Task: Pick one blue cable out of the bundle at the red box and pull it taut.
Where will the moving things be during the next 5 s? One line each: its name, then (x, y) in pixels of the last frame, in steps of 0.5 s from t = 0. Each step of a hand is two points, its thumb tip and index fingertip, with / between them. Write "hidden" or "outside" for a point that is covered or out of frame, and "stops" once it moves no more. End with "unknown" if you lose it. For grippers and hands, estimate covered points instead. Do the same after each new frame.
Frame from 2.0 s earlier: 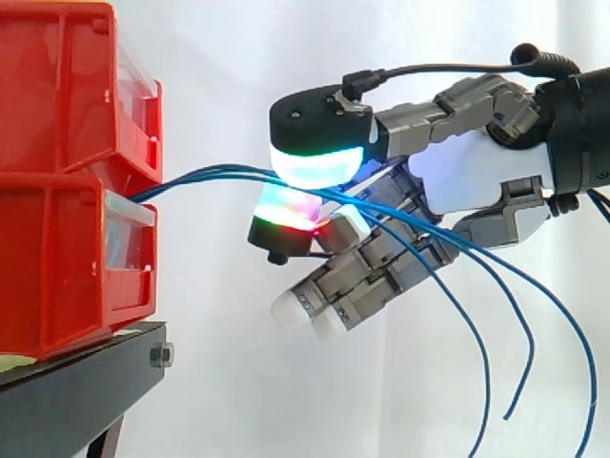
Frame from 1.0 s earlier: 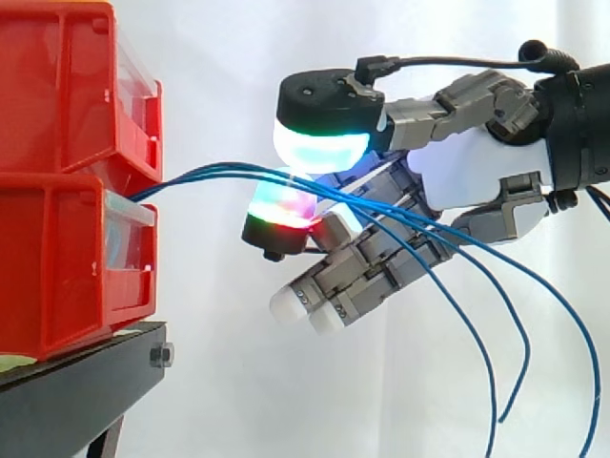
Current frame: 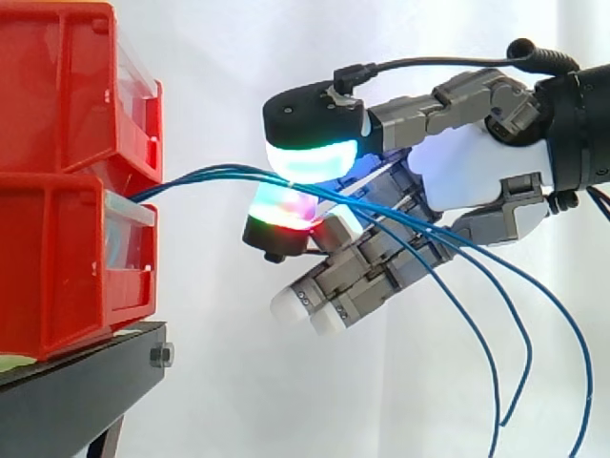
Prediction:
blue cable bundle: (409, 219) (410, 209) (411, 208) (413, 206) (415, 205) (416, 205) (414, 205) (414, 207) (414, 205) (418, 207) (419, 203)
five-fingered robot hand: (293, 173)/(286, 192) (295, 160)/(289, 179) (296, 152)/(291, 180) (298, 143)/(293, 181) (300, 135)/(295, 181) (306, 151)/(295, 182) (307, 167)/(295, 183) (308, 169)/(296, 185) (309, 167)/(299, 185) (312, 168)/(303, 187) (314, 166)/(306, 185)

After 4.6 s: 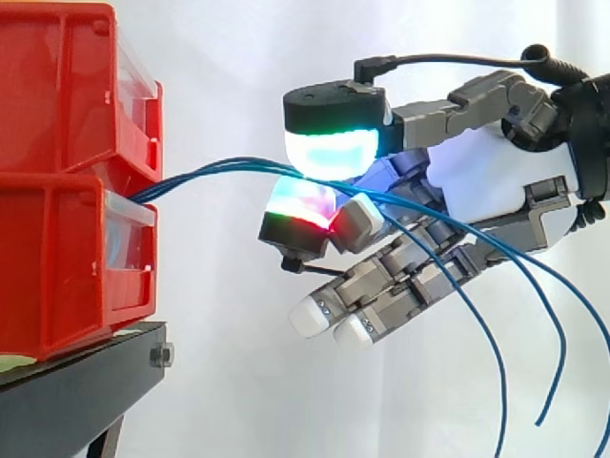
blue cable bundle: (418, 208) (419, 202) (419, 198) (420, 193) (420, 192) (420, 192) (419, 195) (418, 199) stops
five-fingered robot hand: (313, 168)/(304, 187) (315, 166)/(307, 185) (313, 161)/(310, 182) (313, 159)/(313, 180) (317, 163)/(313, 180) (319, 163)/(312, 181) (316, 159)/(310, 182) (314, 155)/(308, 183) (312, 153)/(307, 184) (312, 158)/(308, 184) (311, 160)/(310, 181)

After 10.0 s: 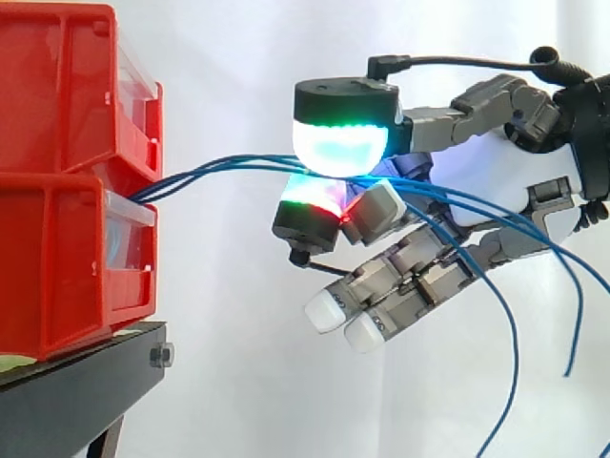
five-fingered robot hand: (320, 164)/(316, 179) (309, 149)/(316, 179) (311, 152)/(316, 178) (311, 154)/(317, 179) (310, 153)/(320, 179) (312, 155)/(323, 181) (316, 158)/(323, 181) stops

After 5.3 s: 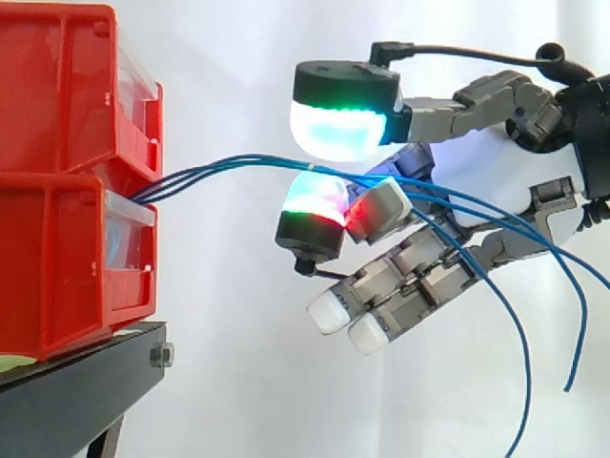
blue cable bundle: (422, 192) (421, 199) (420, 211) (419, 224) stops
five-fingered robot hand: (317, 147)/(318, 185) (310, 137)/(314, 187) (312, 150)/(311, 192) (315, 168)/(308, 197) (318, 176)/(310, 194) (318, 176)/(311, 194) (323, 183)/(316, 199) (330, 186)/(317, 200) (331, 173)/(317, 199) (324, 170)/(317, 198) (324, 179)/(318, 199)

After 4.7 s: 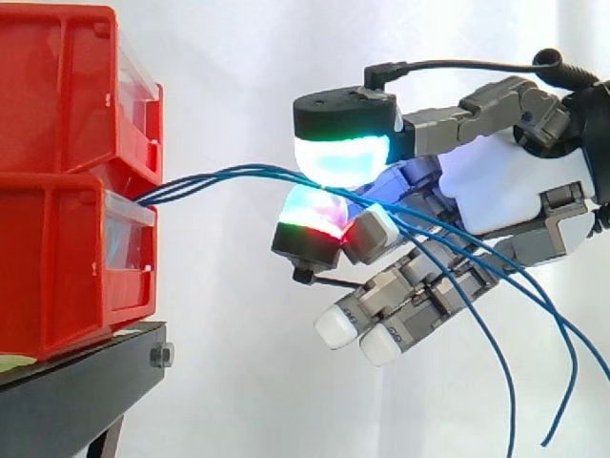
five-fingered robot hand: (321, 175)/(317, 198) (326, 181)/(318, 199) (331, 185)/(318, 200) (319, 153)/(318, 198) (319, 173)/(318, 198) (327, 176)/(317, 198) (336, 180)/(316, 198) (340, 177)/(315, 198) (317, 161)/(315, 198) (319, 174)/(315, 198) (327, 187)/(319, 205)

